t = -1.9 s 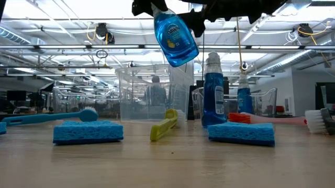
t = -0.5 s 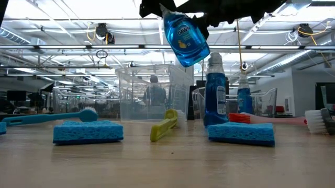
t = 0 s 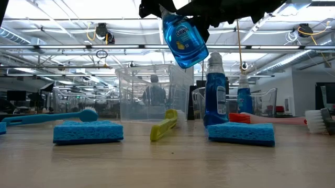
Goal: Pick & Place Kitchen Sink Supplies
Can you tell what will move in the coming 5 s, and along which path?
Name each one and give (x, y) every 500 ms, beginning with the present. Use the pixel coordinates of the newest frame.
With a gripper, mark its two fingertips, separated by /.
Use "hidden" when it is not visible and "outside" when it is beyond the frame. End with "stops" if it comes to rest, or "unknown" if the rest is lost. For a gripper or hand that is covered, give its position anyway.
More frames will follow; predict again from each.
blue Dawn dish soap bottle: (184, 38) (183, 38) (164, 82) (151, 111) (147, 116) stops
blue sponge: (88, 133) (88, 133) (88, 133) (82, 133) (76, 133) stops
robot's left gripper: (171, 20)/(173, 13) (171, 20)/(174, 11) (168, 15)/(174, 3) (154, 21)/(157, 14) (120, 36)/(122, 33) (103, 46)/(107, 41) (107, 66)/(110, 60) (119, 94)/(122, 87) (113, 114)/(114, 110) (117, 127)/(117, 128) (120, 130)/(121, 131)
robot's right gripper: (180, 11)/(178, 21) (180, 12)/(178, 21) (179, 13)/(178, 15) (183, 8)/(182, 12) outside/(184, 5) outside outside outside outside stops

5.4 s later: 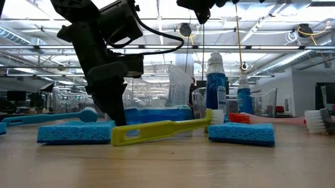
blue Dawn dish soap bottle: (148, 116) (145, 82) (147, 56) (156, 42) (165, 28) (170, 23) (174, 22) (177, 20) (178, 21) (183, 20) (187, 21)
robot's left gripper: (118, 131)/(120, 130) (115, 97)/(116, 93) (126, 50)/(129, 40) (138, 23)/(144, 13) (150, 22)/(156, 12) (160, 22)/(166, 12) (164, 24)/(170, 13) (167, 20)/(173, 9) (167, 20)/(173, 9) (169, 19)/(177, 4) (170, 19)/(177, 5)
robot's right gripper: outside outside outside outside outside (172, 22)/(169, 7) (169, 25)/(167, 9) (171, 30)/(169, 14) (171, 27)/(169, 16) (174, 26)/(173, 19) (177, 27)/(176, 21)

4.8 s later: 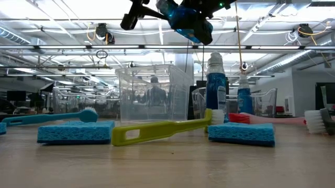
blue Dawn dish soap bottle: (185, 20) (191, 22) (201, 22) (206, 33) (215, 52) (224, 69) (227, 77) (226, 86) (229, 91) (230, 94) (230, 95)
robot's left gripper: (170, 18)/(176, 5) (165, 9)/outside outside (141, 15)/(144, 6) (138, 21)/(141, 12) (130, 24)/(132, 14) (119, 31)/(120, 23) stops
robot's right gripper: (175, 26)/(175, 20) (179, 27)/(180, 21) (190, 21)/(193, 18) (196, 31)/(200, 30) (205, 51)/(210, 51) (215, 65)/(219, 65) (217, 72)/(222, 72) (215, 81)/(220, 81) (219, 83)/(224, 83) stops

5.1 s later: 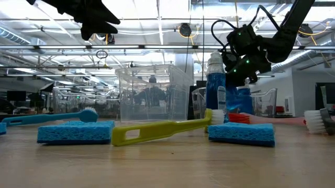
robot's right gripper: (217, 86)/(224, 85) (217, 86)/(224, 85) (217, 86)/(225, 85) (217, 85)/(225, 85) (216, 84)/(224, 83) (216, 52)/(224, 52) (221, 24)/(229, 25) outside/(234, 2) outside outside outside

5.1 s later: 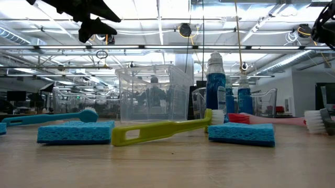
robot's left gripper: (118, 33)/(120, 21) (118, 33)/(121, 21) (118, 33)/(121, 21) (118, 31)/(119, 17) (118, 31)/(119, 17) (118, 31)/(120, 16) stops

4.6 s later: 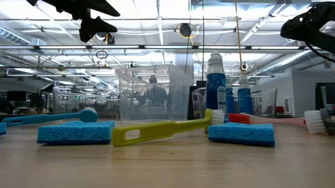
robot's left gripper: (118, 30)/(119, 16) (118, 28)/(118, 13) (115, 22)/(113, 5) (112, 16)/outside (109, 11)/outside (111, 3)/outside (111, 2)/outside (114, 1)/outside (115, 3)/outside stops

